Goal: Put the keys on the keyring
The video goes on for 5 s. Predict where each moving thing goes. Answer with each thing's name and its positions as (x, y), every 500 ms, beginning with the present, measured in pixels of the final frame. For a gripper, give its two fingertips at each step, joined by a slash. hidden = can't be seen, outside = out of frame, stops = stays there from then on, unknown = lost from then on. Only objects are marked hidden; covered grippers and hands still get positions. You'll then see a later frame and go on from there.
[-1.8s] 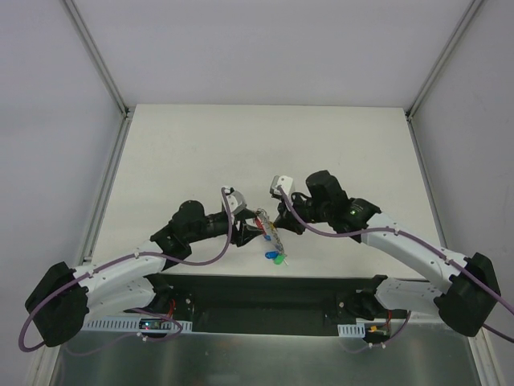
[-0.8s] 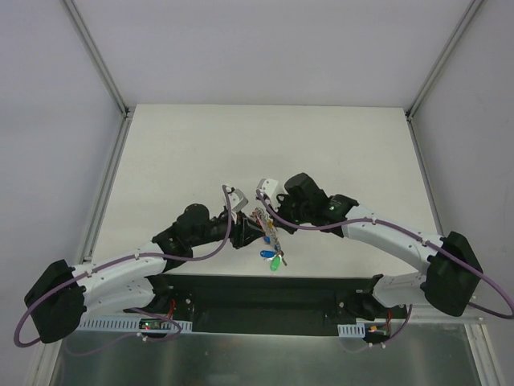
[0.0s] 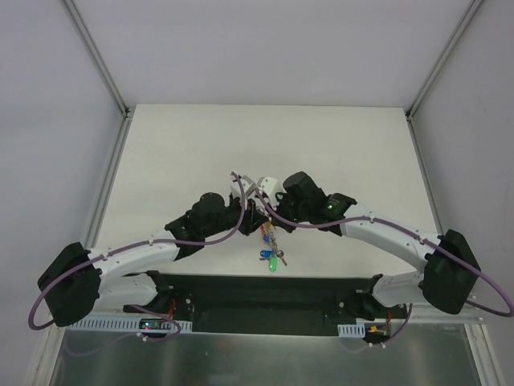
metal keyring with red handle: (267, 230) (267, 231) (267, 233) (265, 233) (265, 233) (264, 236) (262, 239) (257, 241) stops
key with yellow tag: (269, 221) (269, 222) (269, 225) (269, 228) (268, 228) (269, 230) (267, 233) stops
robot's left gripper: (266, 213)/(269, 216) (266, 214)/(270, 219) (267, 215)/(270, 220) (264, 222)/(267, 227) (266, 223)/(268, 227) (267, 224)/(267, 225) (267, 226)/(267, 227) (265, 222)/(268, 225) (260, 216)/(263, 221) (265, 228)/(266, 233) (265, 226)/(266, 231)
robot's right gripper: (273, 222)/(273, 222) (273, 223)/(273, 223) (274, 226)/(274, 226) (272, 225)/(272, 225) (271, 225)/(272, 225) (273, 227)/(273, 227) (269, 232)/(269, 232) (268, 232)/(268, 232) (271, 231)/(271, 231) stops

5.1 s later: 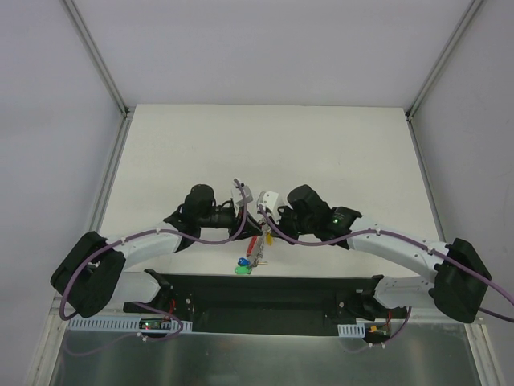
metal keyring with red handle: (257, 244) (257, 244) (258, 244) (258, 244) (259, 244) (265, 247) (265, 243) (266, 243) (266, 244) stops
robot's left gripper: (263, 226)/(264, 230) (263, 226)/(263, 230) (265, 226)/(266, 228) (267, 229)/(267, 230) (267, 226)/(267, 226) (269, 228)/(269, 229) (263, 218)/(266, 223) (262, 225)/(264, 230) (263, 223)/(266, 231) (262, 228)/(264, 242) (264, 224)/(264, 243)

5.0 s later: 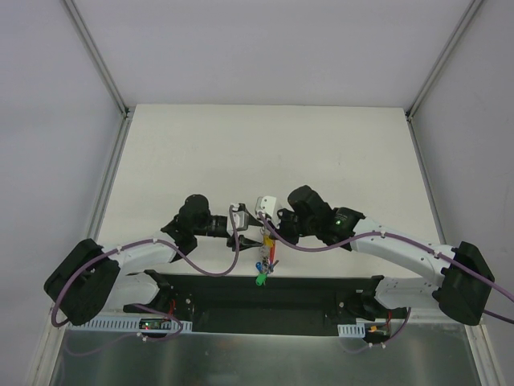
metal keyring with red handle: (267, 248) (267, 250) (267, 250) (267, 250) (269, 246) (270, 244) (275, 236) (306, 192) (331, 182) (343, 191) (343, 191)
key with yellow tag: (268, 239) (269, 240) (271, 240) (271, 240) (273, 237) (272, 234) (281, 227) (318, 189) (334, 193) (333, 211) (333, 211)
robot's left gripper: (264, 225)/(264, 243) (268, 229)/(267, 242) (269, 234)/(268, 239) (269, 235)/(269, 236) (269, 232)/(269, 232) (268, 228)/(269, 229) (261, 206)/(266, 216) (209, 184)/(235, 195) (190, 195)/(219, 198) (186, 196)/(215, 198) (167, 188)/(194, 186)
robot's right gripper: (270, 236)/(270, 236) (270, 237)/(270, 237) (272, 237)/(272, 237) (273, 236)/(273, 236) (277, 234)/(277, 234) (276, 235)/(276, 235) (280, 228)/(280, 228) (310, 182)/(310, 182) (343, 188)/(343, 188) (342, 188)/(367, 194) (403, 189)/(433, 206)

